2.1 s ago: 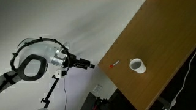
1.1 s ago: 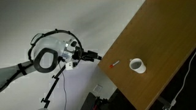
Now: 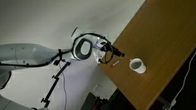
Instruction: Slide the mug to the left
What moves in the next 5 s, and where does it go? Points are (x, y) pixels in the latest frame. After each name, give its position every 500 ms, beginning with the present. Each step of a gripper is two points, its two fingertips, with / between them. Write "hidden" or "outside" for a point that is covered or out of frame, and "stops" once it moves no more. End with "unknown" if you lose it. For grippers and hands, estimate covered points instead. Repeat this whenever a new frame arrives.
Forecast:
white mug: (138, 66) (138, 66) (138, 66) (138, 66) (138, 66) (138, 66) (138, 66) (138, 63) (137, 61) (137, 59) (136, 58)
gripper: (124, 55)/(118, 50) (129, 58)/(123, 53) (130, 59)/(125, 53) (133, 63)/(128, 56) (135, 62)/(130, 54) (138, 62)/(134, 54) (140, 62)/(137, 56) (140, 60)/(138, 58) (138, 58)/(138, 57) (134, 55)/(134, 54) (133, 53)/(133, 52)

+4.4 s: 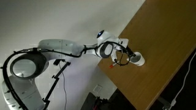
white mug: (137, 59) (136, 58) (137, 58) (137, 57) (137, 58) (136, 56) (133, 54) (129, 51) (125, 49) (122, 49) (120, 49)
gripper: (135, 56)/(135, 55) (133, 53)/(132, 52) (134, 53)/(134, 52) (136, 55)/(134, 52) (136, 55)/(135, 54) (134, 54)/(133, 53) (131, 52)/(130, 51) (127, 50)/(126, 49) (122, 48)/(121, 48) (118, 47)/(117, 47) (118, 49)/(115, 49)

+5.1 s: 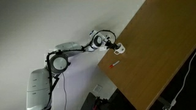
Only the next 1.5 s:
gripper: (118, 49)/(115, 49) (119, 48)/(115, 48) (116, 46)/(113, 47) (111, 46)/(106, 47)

